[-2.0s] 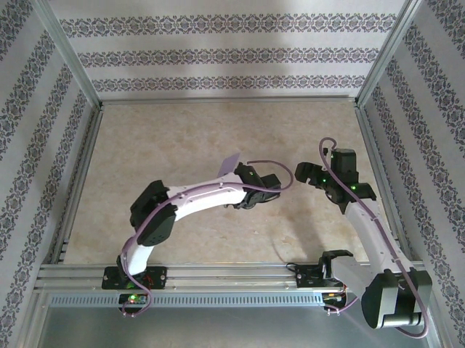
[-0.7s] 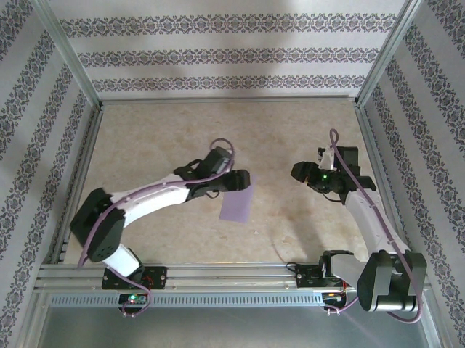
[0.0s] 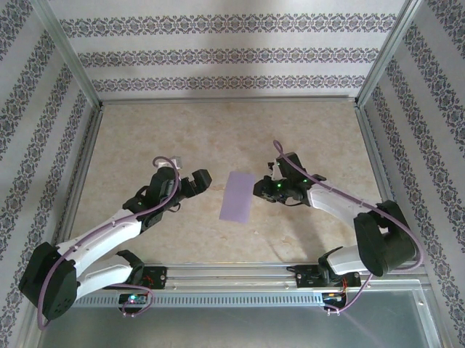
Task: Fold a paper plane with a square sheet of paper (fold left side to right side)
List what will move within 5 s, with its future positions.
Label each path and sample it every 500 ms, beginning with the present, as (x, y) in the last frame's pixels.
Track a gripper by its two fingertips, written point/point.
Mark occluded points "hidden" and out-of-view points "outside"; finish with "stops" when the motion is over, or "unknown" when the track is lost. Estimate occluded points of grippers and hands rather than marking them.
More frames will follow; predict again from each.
robot's left gripper: (188, 183)/(208, 175) (187, 185)/(206, 176) (188, 187)/(208, 178) (206, 195)/(219, 189) (216, 205)/(225, 201) (220, 205)/(227, 201) (226, 202)/(232, 199) (227, 199)/(234, 195) (231, 195)/(232, 195) (228, 196)/(229, 196) (230, 193)/(230, 193)
robot's right gripper: (254, 193)/(256, 194) (248, 193)/(248, 194) (251, 194)/(251, 194) (249, 193)/(250, 193) (250, 193)/(250, 193) (250, 193)/(250, 193) (250, 193)/(250, 193) (250, 193)/(250, 193) (250, 193)/(251, 193) (249, 188)/(260, 184) (239, 229)/(249, 212)

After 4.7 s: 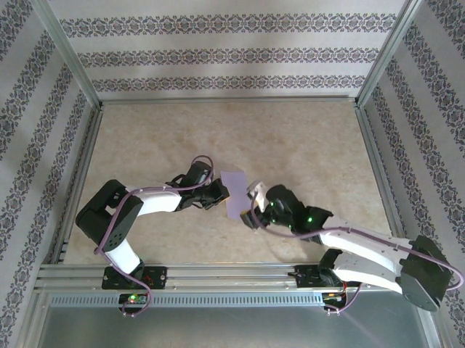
robot's left gripper: (229, 196)/(229, 196) (231, 194)/(231, 193) (231, 194)/(231, 194) (230, 195)/(232, 192) (211, 183)/(218, 179) (231, 179)/(234, 178) (235, 181)/(238, 180) (233, 189)/(234, 189) stops
robot's right gripper: (243, 212)/(255, 201) (238, 227)/(247, 210) (230, 212)/(235, 204) (233, 210)/(234, 210) (235, 212)/(235, 211) (231, 210)/(231, 210) (231, 211)/(231, 211) (234, 208)/(234, 208) (238, 204)/(239, 204) stops

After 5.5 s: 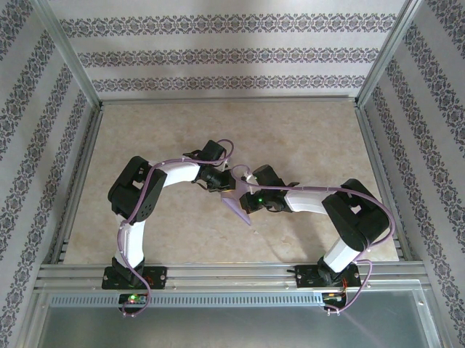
robot's left gripper: (233, 190)/(234, 190) (233, 190)/(234, 190) (232, 189)/(237, 188) (211, 174)/(213, 174) (224, 196)/(224, 196) (236, 199)/(236, 199) (234, 202)/(235, 201) stops
robot's right gripper: (241, 203)/(242, 203) (241, 203)/(241, 203) (240, 203)/(241, 203) (240, 204)/(240, 203) (240, 204)/(240, 203) (240, 204)/(240, 203) (240, 204)/(240, 204) (240, 204)/(240, 203) (241, 203)/(243, 203) (245, 194)/(250, 193) (241, 208)/(241, 208)

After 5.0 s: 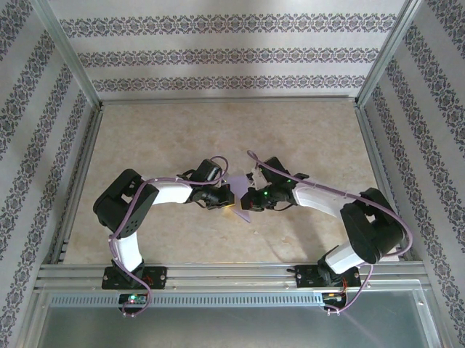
robot's right gripper: (241, 208)/(241, 208) (241, 216)/(241, 216) (241, 217)/(241, 217) (241, 219)/(242, 219) (242, 220)/(242, 220) (242, 221)/(243, 221) (246, 225)/(246, 225) (248, 221)/(249, 221) stops

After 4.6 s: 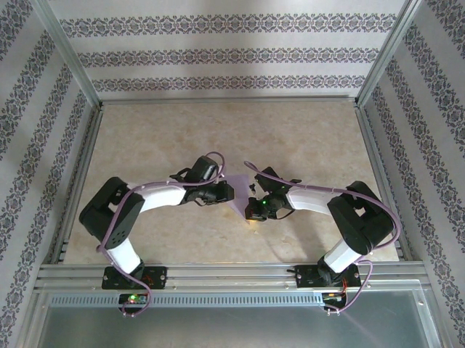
robot's left gripper: (232, 198)/(234, 197) (241, 209)/(241, 209) (241, 210)/(242, 210) (240, 208)/(240, 208) (226, 196)/(226, 196) (216, 183)/(217, 183) (236, 198)/(237, 198) stops
robot's right gripper: (247, 219)/(247, 219) (247, 219)/(248, 219) (247, 219)/(248, 219) (248, 219)/(248, 219) (248, 218)/(248, 218) (248, 218)/(249, 218) (248, 218)/(249, 218) (251, 217)/(251, 217) (246, 209)/(246, 209) (241, 212)/(241, 212) (245, 216)/(246, 216)

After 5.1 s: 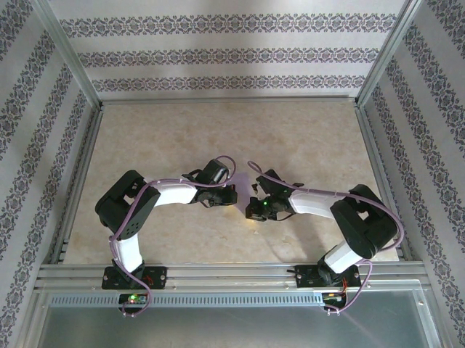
robot's left gripper: (235, 201)/(235, 201) (235, 199)/(238, 199) (218, 180)/(228, 178) (211, 191)/(221, 187) (217, 192)/(225, 187) (228, 184)/(232, 181) (231, 180)/(231, 180) (232, 177)/(233, 177) (233, 176)/(233, 176) (233, 176)/(233, 175) (222, 171)/(228, 167)
robot's right gripper: (247, 217)/(247, 217) (262, 207)/(267, 208) (251, 195)/(259, 196) (245, 194)/(249, 194) (248, 186)/(249, 186) (250, 188)/(250, 188) (253, 186)/(263, 185) (243, 207)/(252, 202) (242, 205)/(250, 200) (244, 204)/(249, 201) (247, 203)/(247, 203)

